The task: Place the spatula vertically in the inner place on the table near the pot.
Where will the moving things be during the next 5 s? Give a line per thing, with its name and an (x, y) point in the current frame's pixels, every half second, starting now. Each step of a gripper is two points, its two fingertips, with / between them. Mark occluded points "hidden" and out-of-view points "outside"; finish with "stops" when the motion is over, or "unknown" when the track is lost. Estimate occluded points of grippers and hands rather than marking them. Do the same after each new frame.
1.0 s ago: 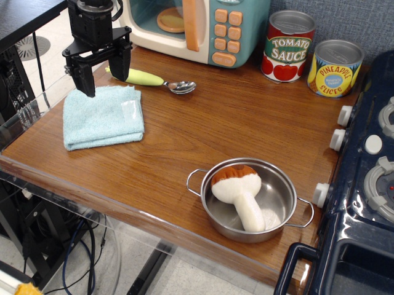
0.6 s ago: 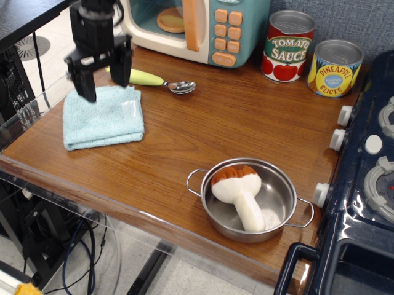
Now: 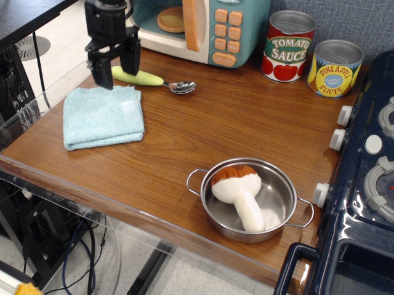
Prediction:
spoon with green handle: (151, 81) (151, 81) (151, 81) (150, 82) (162, 79) (193, 66) (231, 84) (259, 104) (278, 123) stops
black robot gripper: (107, 88)/(132, 74) (115, 84)/(137, 70) (124, 84)/(140, 72) (125, 84)/(137, 73) (136, 78)/(150, 68) (164, 59)/(181, 51) (210, 71)/(232, 69) (249, 89)/(271, 91) (273, 109)/(294, 114) (274, 111)/(295, 116) (263, 101)/(293, 106)

